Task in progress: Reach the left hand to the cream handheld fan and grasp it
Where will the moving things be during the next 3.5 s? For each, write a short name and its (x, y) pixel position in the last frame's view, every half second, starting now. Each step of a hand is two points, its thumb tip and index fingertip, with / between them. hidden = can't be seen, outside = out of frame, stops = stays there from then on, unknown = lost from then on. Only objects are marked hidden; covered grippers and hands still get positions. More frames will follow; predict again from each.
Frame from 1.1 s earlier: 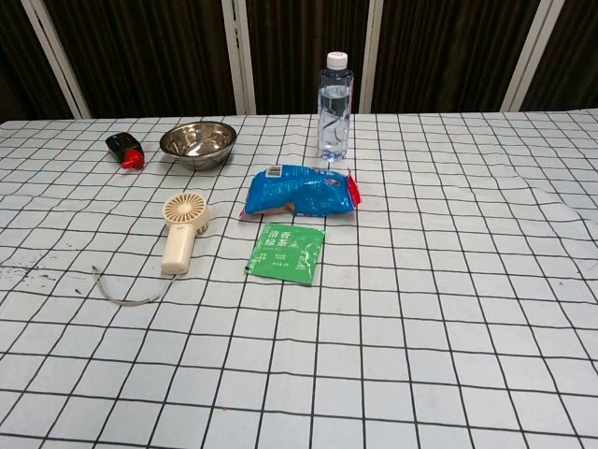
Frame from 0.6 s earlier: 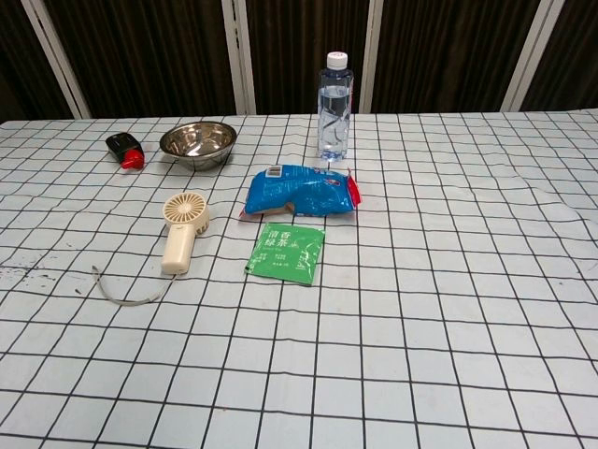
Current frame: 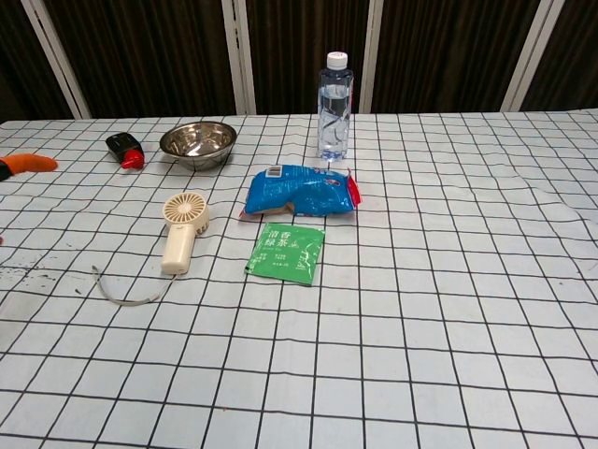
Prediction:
left robot hand: (1, 240)/(56, 165) (105, 255)/(148, 197) (139, 266)/(179, 212) (143, 274)/(183, 221) (144, 277)/(184, 224) (146, 280)/(186, 227) (150, 279)/(188, 223) (151, 259)/(186, 200)

